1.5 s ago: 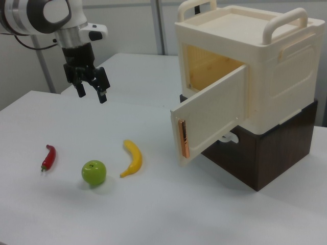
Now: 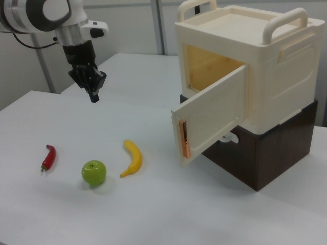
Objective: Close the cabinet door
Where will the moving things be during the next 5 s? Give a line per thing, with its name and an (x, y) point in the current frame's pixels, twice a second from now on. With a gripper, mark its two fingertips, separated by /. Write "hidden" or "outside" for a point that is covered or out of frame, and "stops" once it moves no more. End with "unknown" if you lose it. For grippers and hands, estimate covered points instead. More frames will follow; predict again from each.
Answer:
cream cabinet door with copper handle: (212, 114) (212, 114) (212, 114) (212, 114) (212, 112) (211, 99) (209, 86) (211, 81) (214, 80) stops
gripper: (96, 101)/(96, 101) (121, 91)/(120, 91) (166, 81)/(166, 81) (203, 79)/(203, 79) (223, 97)/(223, 97) (208, 102)/(208, 102) (194, 94)/(194, 94) (195, 74)/(195, 74) (201, 70)/(201, 70) (164, 85)/(163, 85) (120, 90)/(120, 90)

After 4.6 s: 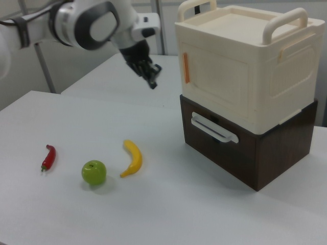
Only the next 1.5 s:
gripper: (155, 87)/(155, 87) (110, 92)/(110, 92) (93, 98)/(91, 97) (108, 103)/(90, 100)

